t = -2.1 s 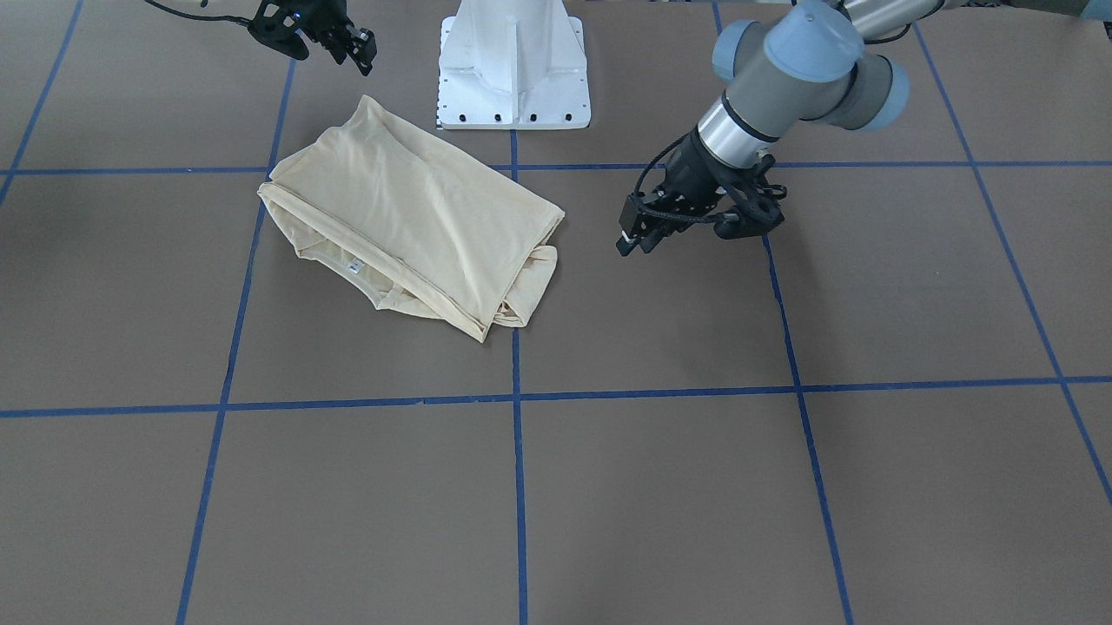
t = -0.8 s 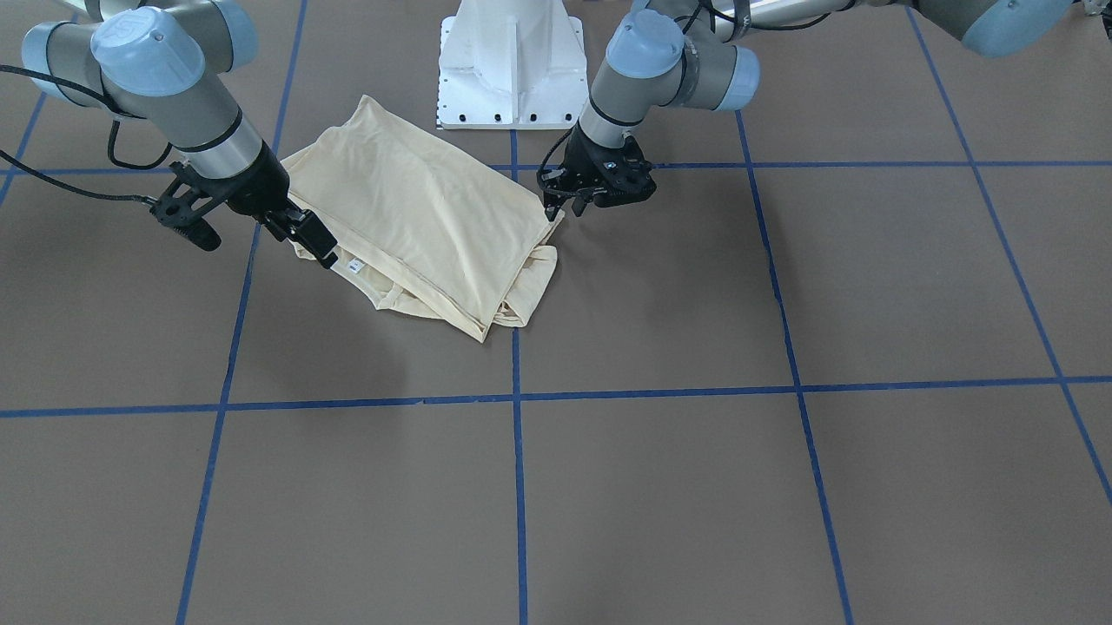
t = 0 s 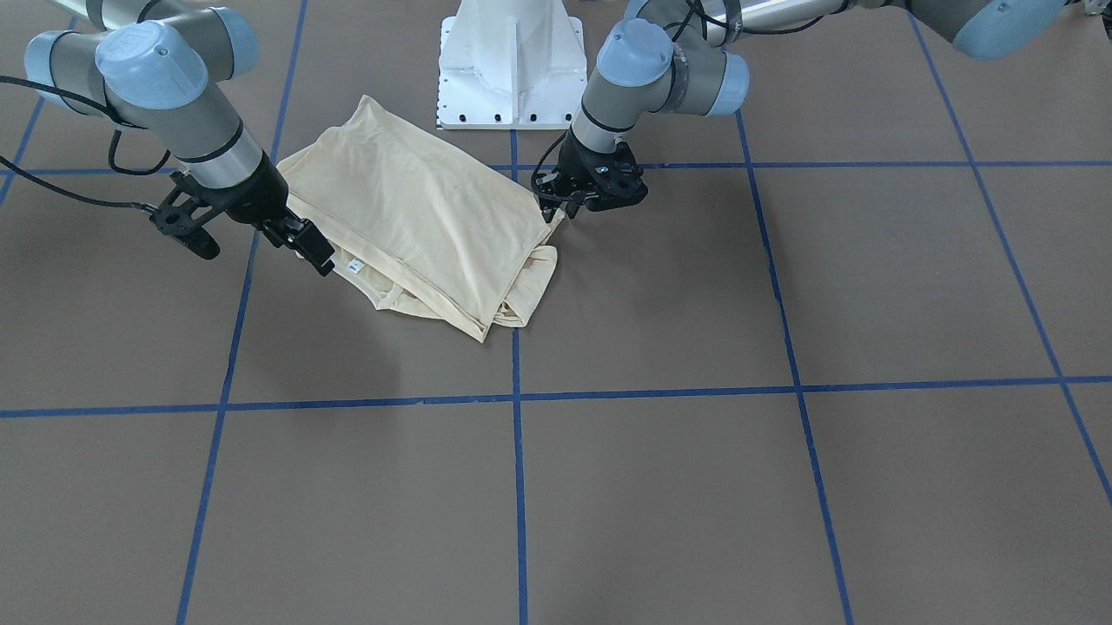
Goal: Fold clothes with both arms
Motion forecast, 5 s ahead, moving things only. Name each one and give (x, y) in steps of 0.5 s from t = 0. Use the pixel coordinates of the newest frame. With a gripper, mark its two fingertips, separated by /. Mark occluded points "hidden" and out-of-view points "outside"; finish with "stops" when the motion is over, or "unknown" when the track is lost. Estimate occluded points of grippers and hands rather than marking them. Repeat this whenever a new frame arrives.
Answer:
cream T-shirt: (414, 222) (414, 222) (433, 239) (496, 293) (558, 346) (572, 358) stops
robot's left gripper: (568, 218)/(545, 222) (563, 221)/(549, 224) (572, 243)/(572, 244) (639, 382)/(638, 382) (700, 469)/(693, 470) (787, 455)/(760, 457) (802, 448)/(776, 450) stops
robot's right gripper: (328, 271)/(285, 245) (326, 273)/(283, 247) (321, 276)/(279, 250) (323, 279)/(281, 252) (386, 271)/(343, 246) (476, 241)/(440, 214) (502, 242)/(472, 212) (505, 238)/(478, 209) (506, 242)/(483, 216) (506, 237)/(489, 219) (497, 231)/(495, 228)

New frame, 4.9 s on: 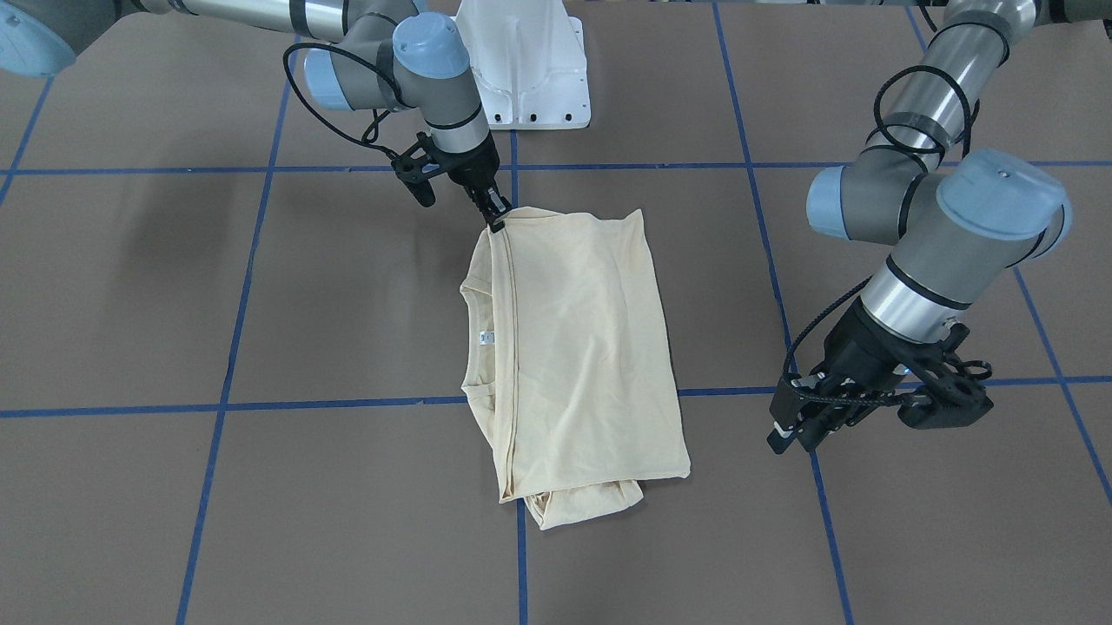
cream T-shirt: (572, 358) (570, 355) (569, 353) (567, 351) (566, 348) (565, 346) (565, 345) (565, 345) (561, 336) (556, 323) (548, 287)
robot's left gripper: (803, 447)/(774, 449) (802, 446)/(773, 448) (789, 417)/(761, 419) (685, 278)/(664, 282) (648, 221)/(627, 227) (639, 206)/(618, 214) (628, 197)/(610, 203) (619, 201)/(617, 202) (618, 198)/(618, 198) (628, 174)/(628, 174) (620, 133)/(620, 133)
robot's right gripper: (498, 231)/(495, 227) (494, 224)/(492, 222) (489, 217)/(487, 215) (487, 214)/(486, 212) (487, 212)/(485, 210) (485, 208)/(483, 206) (484, 207)/(482, 206) (484, 207)/(482, 205) (483, 206)/(481, 204) (473, 187)/(471, 185) (467, 148)/(465, 146)

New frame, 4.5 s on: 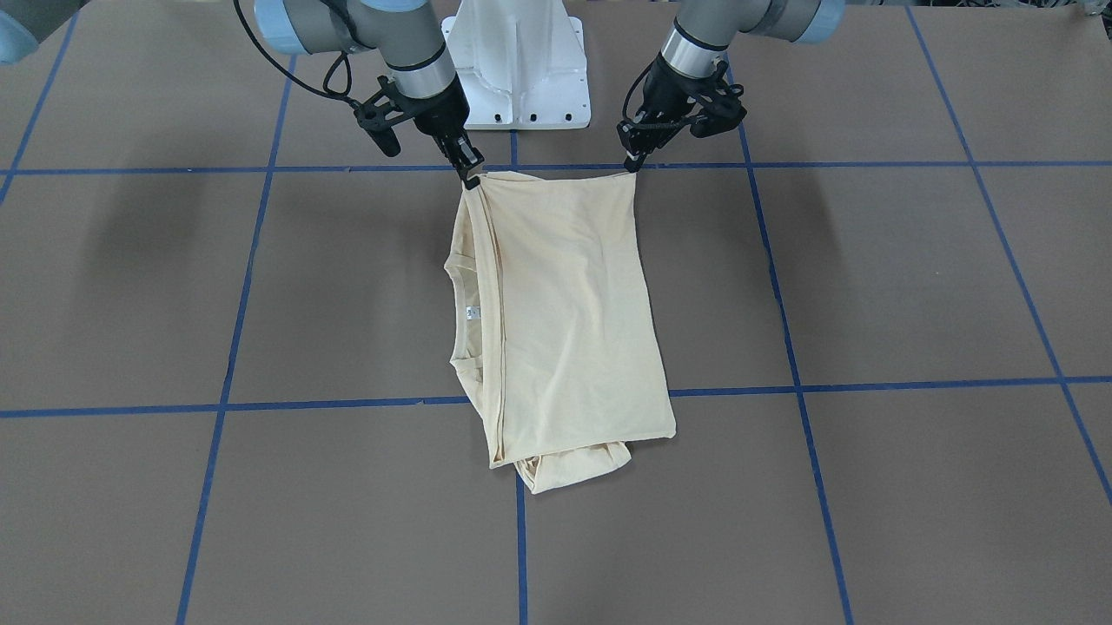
cream T-shirt: (556, 323) (548, 287) (550, 302) (554, 323) (556, 338) (554, 343) stops
robot's left gripper: (628, 174)/(628, 174) (621, 133)/(620, 133) (622, 172)/(622, 172) (642, 266)/(642, 266) (668, 342)/(668, 342) (668, 373)/(667, 373) (669, 394)/(667, 395) (716, 415)/(692, 421) (803, 423)/(773, 424) (985, 405)/(930, 395) outside
robot's right gripper: (473, 187)/(471, 186) (467, 148)/(465, 146) (458, 187)/(456, 185) (471, 278)/(469, 275) (476, 365)/(473, 363) (482, 403)/(480, 400) (479, 418)/(476, 414) (467, 474)/(432, 438) (327, 511)/(271, 468) (58, 512)/outside outside

